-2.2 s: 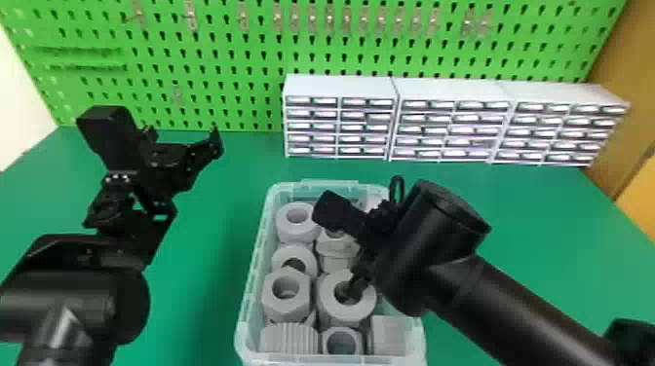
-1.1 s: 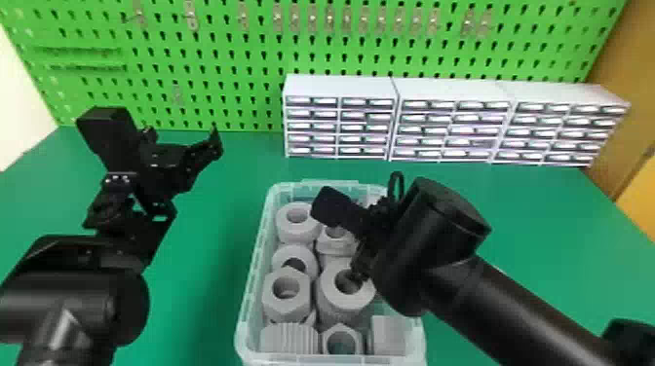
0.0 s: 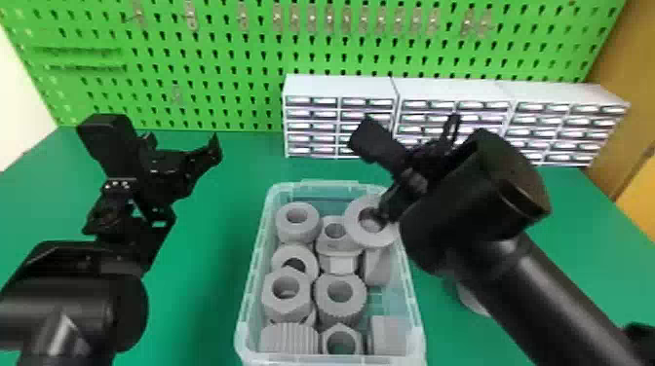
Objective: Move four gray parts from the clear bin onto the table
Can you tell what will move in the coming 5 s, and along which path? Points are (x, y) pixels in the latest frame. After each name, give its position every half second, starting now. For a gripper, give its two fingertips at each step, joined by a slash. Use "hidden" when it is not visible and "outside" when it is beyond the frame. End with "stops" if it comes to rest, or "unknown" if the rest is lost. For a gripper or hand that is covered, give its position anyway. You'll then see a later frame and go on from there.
gray flanged nut: (370, 223) (413, 202) (456, 213) (448, 243) (439, 268) (441, 283) (439, 294) (441, 298) stops
robot's right gripper: (374, 212)/(382, 202) (419, 194)/(428, 185) (465, 205)/(476, 198) (458, 235)/(467, 228) (444, 260)/(453, 253) (446, 275)/(454, 267) (442, 287)/(450, 279) (444, 290)/(451, 282) (444, 289)/(458, 275) (441, 274)/(456, 259) (439, 228)/(457, 211)

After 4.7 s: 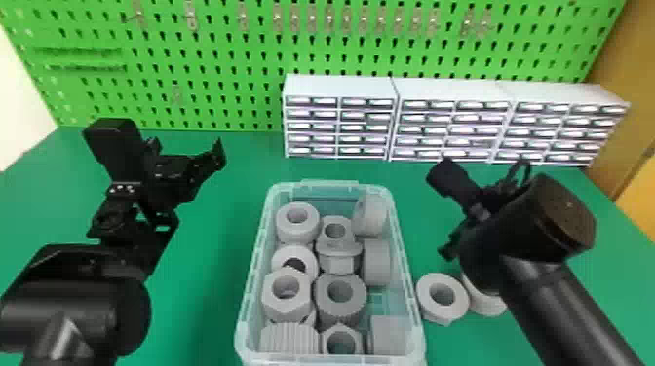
robot's right gripper: (442, 252)/(459, 237) (426, 215)/(444, 196) (391, 206)/(408, 186) (357, 221)/(372, 200) (332, 245)/(345, 223) (318, 265)/(329, 241) (337, 277)/(348, 253) (350, 287)/(361, 263) (349, 286)/(360, 262) (349, 286)/(359, 261) (344, 275)/(354, 250)

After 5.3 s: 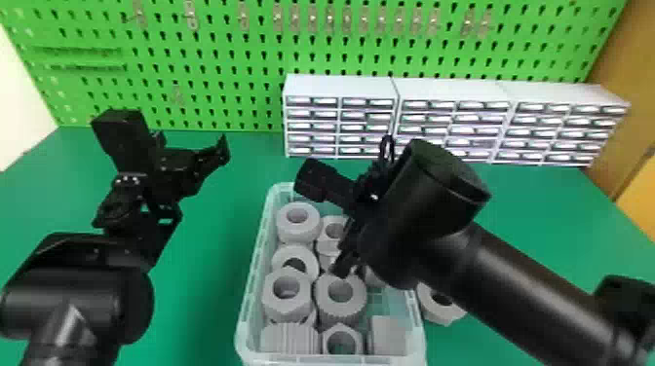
gray hex nut: (287, 294) (287, 294) (287, 294) (287, 294) (287, 294) (287, 294) (287, 295) (289, 295) (291, 294) (293, 291) (294, 280)
robot's right gripper: (332, 270)/(342, 246) (321, 264)/(331, 239) (299, 267)/(308, 241) (297, 277)/(305, 251) (291, 279)/(299, 253) (289, 284)/(297, 258) (291, 286)/(299, 260) (292, 287)/(300, 262) (294, 280)/(297, 270) (291, 274)/(294, 267) (292, 267)/(295, 259)

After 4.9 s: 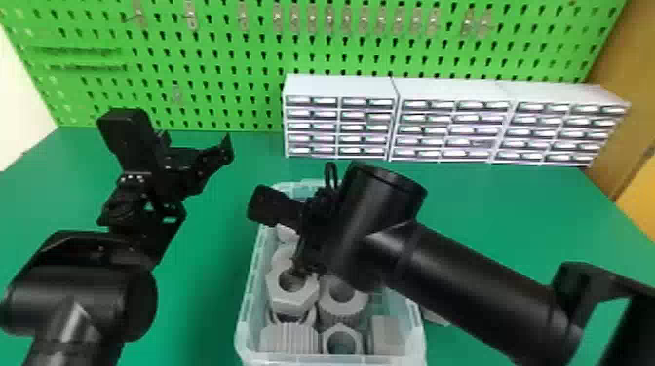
gray hex nut: (293, 287) (298, 252) (326, 218) (380, 203) (431, 217) (454, 231) (457, 240) (432, 241) (429, 251) stops
robot's right gripper: (292, 271)/(294, 263) (298, 233)/(301, 226) (329, 198)/(333, 191) (386, 185)/(391, 179) (444, 206)/(450, 200) (485, 223)/(491, 218) (465, 226)/(471, 221) (438, 232)/(443, 228) (434, 242)/(439, 238) stops

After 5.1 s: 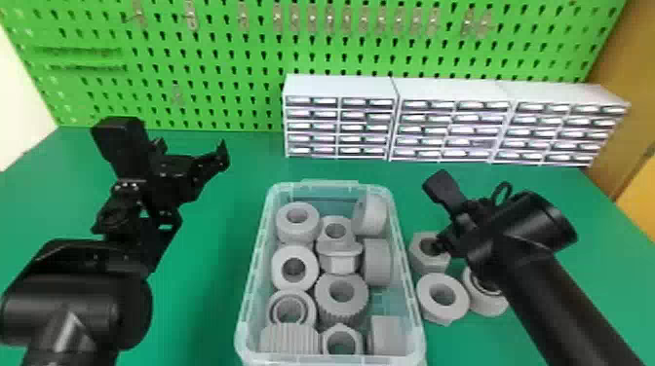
robot's right gripper: (435, 243)/(444, 236) (430, 241)/(448, 229) (429, 195)/(451, 179) (378, 175)/(399, 154) (336, 199)/(355, 177) (317, 235)/(333, 212) (303, 260)/(316, 234) (306, 253)/(320, 224) (344, 246)/(360, 219) (342, 256)/(357, 229) (342, 257)/(356, 230)

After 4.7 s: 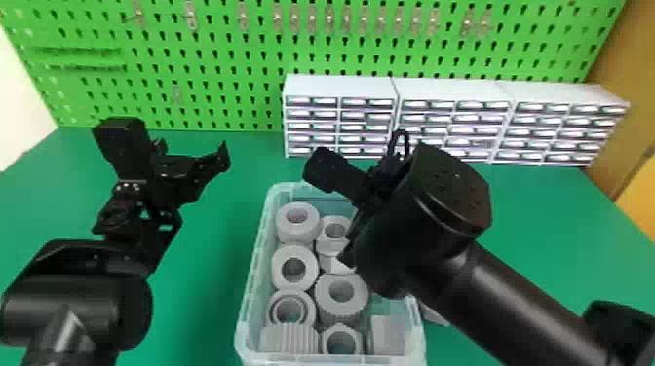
robot's right gripper: (342, 257)/(356, 229) (341, 257)/(356, 230) (341, 258)/(355, 230) (343, 258)/(357, 231) (338, 254)/(352, 226) (320, 264)/(333, 236) (297, 270)/(309, 242) (295, 272)/(306, 243) (290, 268)/(299, 237) (299, 265)/(308, 234) (302, 267)/(310, 236)

